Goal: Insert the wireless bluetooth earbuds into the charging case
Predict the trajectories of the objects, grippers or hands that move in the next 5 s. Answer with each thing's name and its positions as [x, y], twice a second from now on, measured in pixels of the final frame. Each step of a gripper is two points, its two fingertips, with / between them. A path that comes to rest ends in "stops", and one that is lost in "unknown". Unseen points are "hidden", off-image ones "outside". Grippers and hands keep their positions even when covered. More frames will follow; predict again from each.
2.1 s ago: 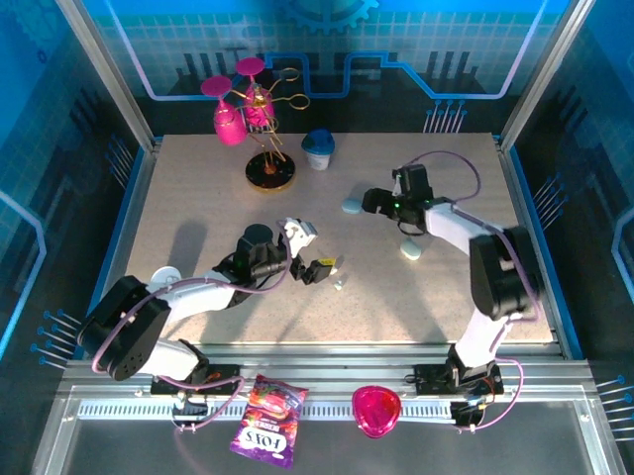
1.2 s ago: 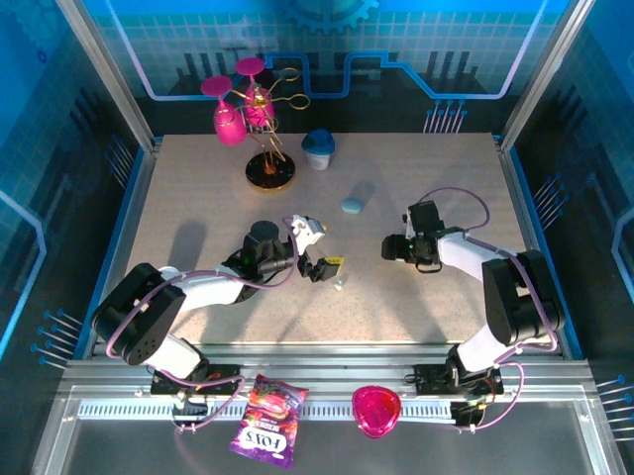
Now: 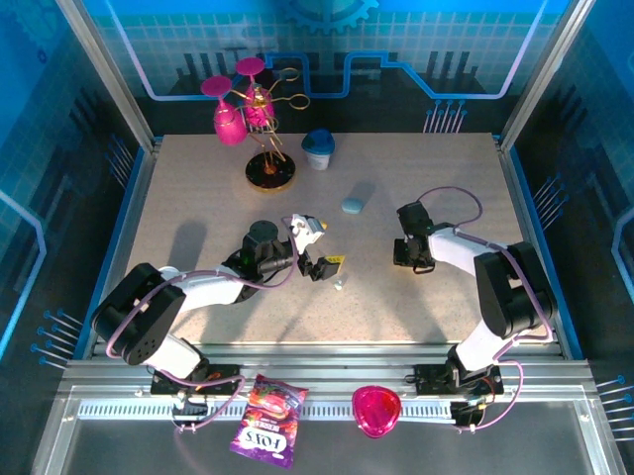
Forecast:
mint green charging case: hidden [389, 246] [366, 246] [346, 253] [339, 257] [334, 260] [333, 261] [333, 261] [333, 262] [334, 261] [332, 251]
robot's left gripper: [327, 228]/[343, 257] [326, 228]/[343, 255] [325, 223]/[338, 249] [332, 243]/[334, 272] [336, 253]/[334, 272] [336, 256]/[334, 271] [336, 258]/[333, 274] [336, 262]/[334, 273] [336, 263]/[335, 273] [336, 261]/[335, 272] [335, 255]/[334, 266]
robot's right gripper: [401, 258]/[413, 259] [386, 259]/[397, 257] [364, 256]/[372, 251] [348, 267]/[353, 258] [340, 273]/[344, 264] [340, 275]/[343, 266] [340, 276]/[343, 267] [340, 276]/[343, 267] [339, 278]/[347, 259] [347, 265]/[358, 248] [355, 256]/[368, 237]

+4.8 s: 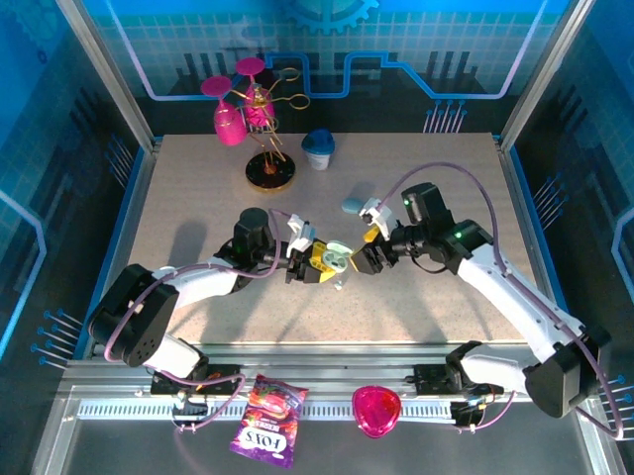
mint green charging case: [335, 257] [329, 241] [327, 239] [325, 237] [324, 235] [325, 235] [325, 235] [325, 235] [325, 235] [326, 232] [327, 230]
robot's left gripper: [337, 260]/[335, 271] [331, 243]/[332, 255] [326, 235]/[327, 248] [326, 235]/[327, 248] [326, 235]/[328, 248] [327, 235]/[328, 248] [327, 235]/[328, 248] [327, 235]/[328, 248] [327, 236]/[329, 248] [328, 234]/[330, 246] [327, 231]/[331, 241]
robot's right gripper: [351, 258]/[364, 240] [368, 239]/[387, 231] [357, 253]/[373, 254] [332, 256]/[344, 256] [327, 263]/[338, 263] [322, 267]/[330, 267] [322, 268]/[330, 268] [325, 269]/[329, 269] [349, 246]/[354, 246] [374, 240]/[379, 240] [379, 233]/[383, 233]

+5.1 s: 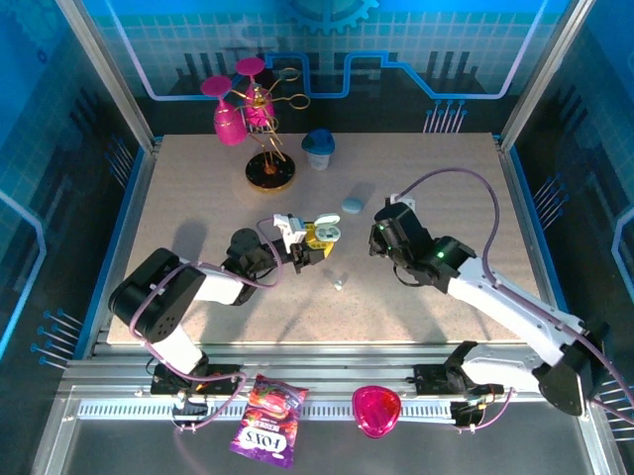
mint green charging case: [327, 230] [338, 230] [338, 230] [338, 229] [340, 227] [331, 224] [323, 221] [319, 222] stops
robot's left gripper: [328, 231]/[332, 241] [341, 230]/[346, 241] [341, 231]/[346, 242] [341, 231]/[346, 241] [341, 228]/[346, 239] [331, 225]/[337, 235] [323, 220]/[329, 232] [317, 222]/[324, 234] stops
robot's right gripper: [378, 231]/[382, 232] [346, 229]/[349, 228] [334, 224]/[337, 223] [336, 228]/[339, 228] [329, 231]/[346, 229] [372, 233]/[392, 233] [352, 279]/[366, 279] [319, 295]/[332, 295] [327, 281]/[341, 282] [327, 268]/[341, 269] [328, 267]/[342, 268]

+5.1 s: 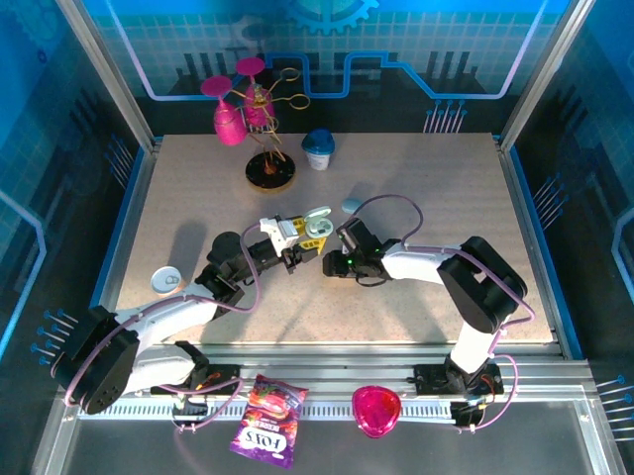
mint green earbud: hidden hidden hidden hidden hidden hidden hidden [336, 221] [330, 222] [326, 223] [324, 228]
robot's left gripper: [318, 224]/[325, 236] [319, 222]/[325, 234] [321, 222]/[327, 234] [321, 222]/[327, 234] [321, 222]/[327, 234] [322, 223]/[328, 234] [324, 223]/[330, 233] [330, 229]/[334, 240] stops
robot's right gripper: [327, 267]/[341, 268] [327, 269]/[341, 267] [328, 268]/[340, 266] [327, 270]/[335, 268] [327, 270]/[331, 269] [334, 259]/[338, 258] [347, 228]/[351, 226] [341, 222]/[345, 219] [337, 224]/[341, 222] [334, 226]/[345, 219] [340, 212]/[362, 202]

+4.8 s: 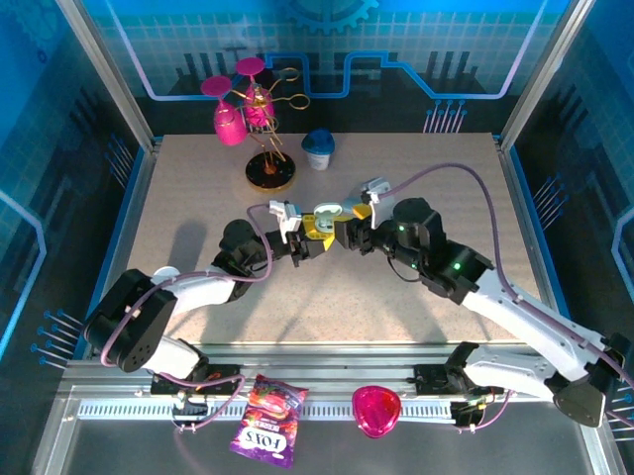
mint green charging case: [326, 220] [330, 230] [330, 231] [328, 229] [325, 224] [330, 223] [344, 224] [352, 230] [356, 240] stops
robot's left gripper: [330, 223]/[334, 233] [333, 231]/[334, 242] [332, 230]/[333, 242] [331, 226]/[333, 238] [329, 221]/[331, 233] [327, 218]/[331, 232] [321, 217]/[333, 248] [318, 234]/[336, 263] [316, 236]/[334, 265] [277, 211]/[305, 231] [226, 222]/[260, 230]
robot's right gripper: [336, 219]/[354, 210] [339, 202]/[363, 199] [336, 214]/[358, 212] [345, 221]/[355, 230] [331, 217]/[330, 227] [331, 217]/[329, 222] [352, 219]/[354, 222] [354, 224]/[358, 227] [355, 233]/[364, 238] [377, 210]/[407, 213] [406, 231]/[440, 226]

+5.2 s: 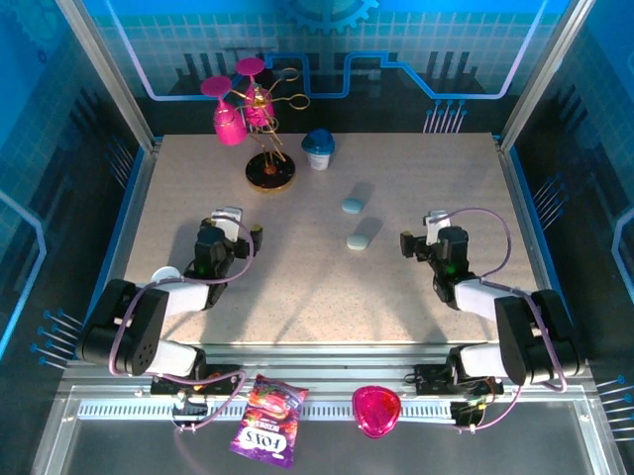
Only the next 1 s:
robot's left gripper: [220, 220]/[254, 226] [207, 222]/[240, 223] [207, 221]/[240, 221]

